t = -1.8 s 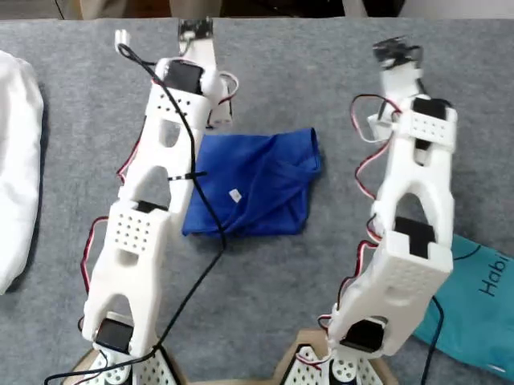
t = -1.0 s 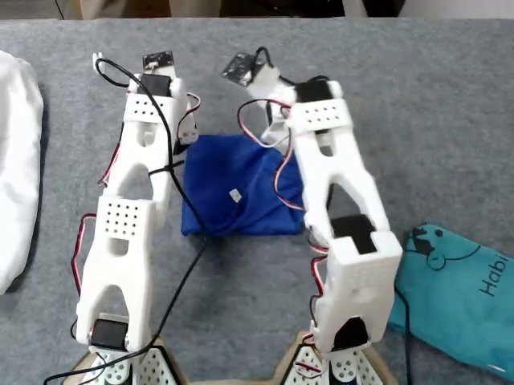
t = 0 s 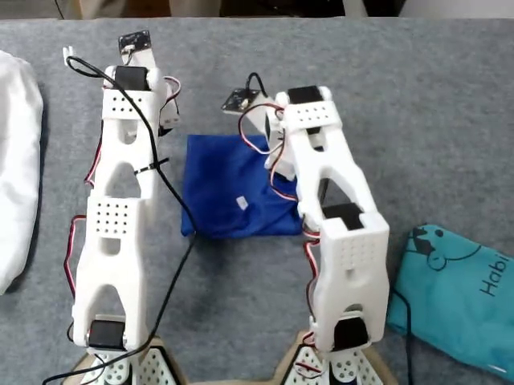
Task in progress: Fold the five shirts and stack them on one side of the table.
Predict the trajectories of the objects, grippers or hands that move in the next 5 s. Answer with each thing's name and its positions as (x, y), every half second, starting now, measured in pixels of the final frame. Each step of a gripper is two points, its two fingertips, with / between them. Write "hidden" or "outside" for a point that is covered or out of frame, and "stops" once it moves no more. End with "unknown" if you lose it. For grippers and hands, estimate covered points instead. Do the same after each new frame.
left gripper: (165, 135)/(158, 138) (165, 136)/(159, 139) (166, 136)/(159, 140) (166, 137)/(159, 140) (162, 137)/(156, 140) (161, 136)/(154, 140) (161, 136)/(154, 140) (161, 136)/(154, 140) (161, 136)/(154, 140) (171, 139)/(165, 142) (197, 144)/(190, 148)
right gripper: (298, 191)/(305, 187) (301, 190)/(308, 186) (304, 189)/(311, 185) (307, 190)/(314, 186) (306, 203)/(313, 199) (308, 212)/(316, 208) (315, 216)/(322, 212) (313, 212)/(320, 208) (315, 221)/(322, 217) (324, 221)/(331, 217) (333, 184)/(340, 180)

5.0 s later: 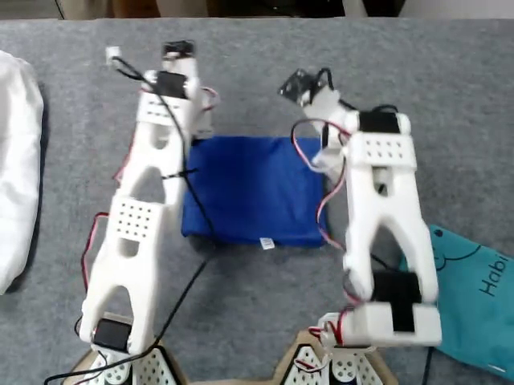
left gripper: (197, 144)/(190, 148) (204, 154)/(198, 157) (199, 154)/(192, 157) (194, 148)/(188, 150) (193, 146)/(186, 149) (190, 145)/(184, 147) (187, 136)/(181, 138) (181, 122)/(173, 125) (162, 136)/(155, 140) (163, 137)/(156, 140) (173, 142)/(166, 145)
right gripper: (333, 184)/(340, 180) (322, 177)/(329, 173) (320, 172)/(327, 168) (317, 171)/(325, 167) (315, 200)/(323, 196) (318, 224)/(325, 220) (319, 210)/(326, 206) (320, 233)/(328, 229) (328, 253)/(338, 249) (324, 245)/(348, 245) (306, 221)/(332, 228)

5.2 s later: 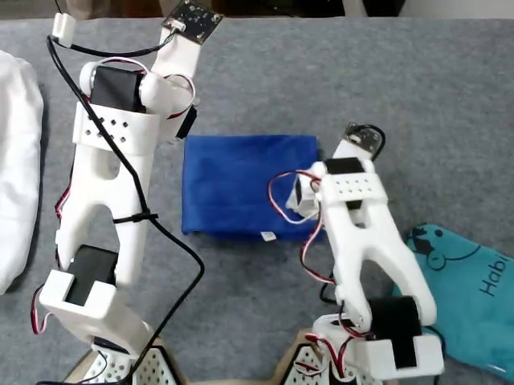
blue shirt: (252, 187) (252, 187) (252, 187) (253, 188) (252, 185) (250, 181) (251, 174) (247, 170) (249, 172) (251, 176) (254, 179)
right gripper: (299, 211)/(325, 221) (292, 207)/(321, 222) (286, 203)/(317, 222) (288, 205)/(317, 225) (293, 202)/(317, 217) (299, 193)/(317, 203) (306, 175)/(320, 180) (296, 158)/(312, 161) (292, 165)/(310, 167) (293, 180)/(312, 182) (297, 190)/(318, 194)

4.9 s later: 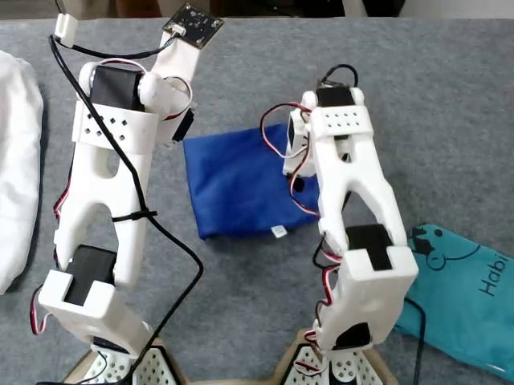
blue shirt: (254, 179) (254, 179) (254, 179) (253, 178) (251, 176) (304, 186) (357, 196) (404, 210) (426, 238) (448, 266) (466, 289)
right gripper: (298, 188)/(318, 191) (294, 195)/(317, 205) (285, 185)/(311, 206) (285, 186)/(305, 205) (292, 194)/(300, 201) (340, 200)/(346, 207) (388, 206)/(392, 213) (426, 210)/(430, 218) outside outside outside

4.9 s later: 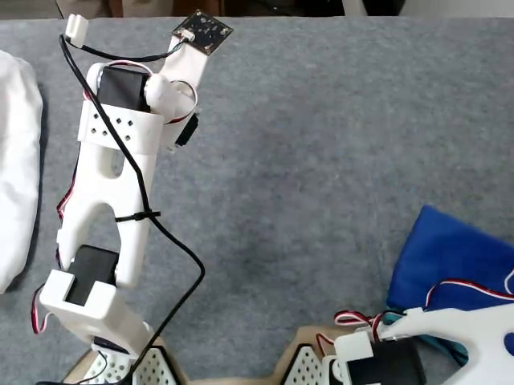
white shirt with cartoon print: (16, 164) (16, 164) (16, 164) (16, 164) (16, 164) (16, 164) (16, 164) (16, 165) (16, 157) (21, 146) (29, 140)
left gripper: (176, 150)/(169, 152) (160, 140)/(153, 143) (150, 135)/(143, 138) outside outside outside outside outside outside (13, 138)/(6, 141) (21, 133)/(14, 138)
right gripper: outside outside (441, 212)/(457, 229) (307, 163)/(331, 168) (269, 161)/(295, 163) (255, 171)/(280, 171) (265, 166)/(289, 167) (268, 164)/(293, 165) (271, 164)/(296, 165) (277, 163)/(302, 164) (288, 160)/(313, 163)

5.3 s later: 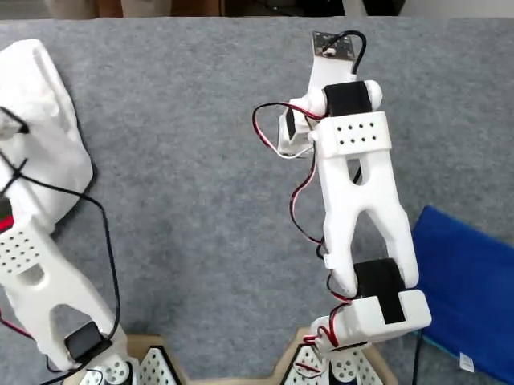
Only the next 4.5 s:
white shirt with cartoon print: (34, 136) (35, 134) (37, 131) (39, 128) (110, 138) (172, 153) (211, 171) stops
dark olive shirt: (8, 172) (15, 164) (21, 156) (28, 148) (34, 144) (37, 141) (38, 141) (37, 140) (36, 140) (23, 136)
red shirt: (10, 197) (16, 191) (22, 186) (28, 180) (36, 174) (41, 170) stops
left gripper: (26, 131)/(19, 136) (43, 124)/(37, 128) (61, 117)/(55, 121) (79, 111)/(72, 114) (195, 126)/(189, 127) (290, 154)/(283, 153) (317, 191)/(312, 189) (210, 180)/(203, 181) (102, 169)/(94, 173) outside
right gripper: (294, 159)/(319, 163) (294, 159)/(319, 163) (294, 159)/(319, 163) (294, 159)/(319, 163) (341, 157)/(365, 165) (378, 158)/(401, 169) (397, 162)/(420, 174) (396, 160)/(418, 170) (394, 158)/(417, 167) (394, 157)/(417, 166)

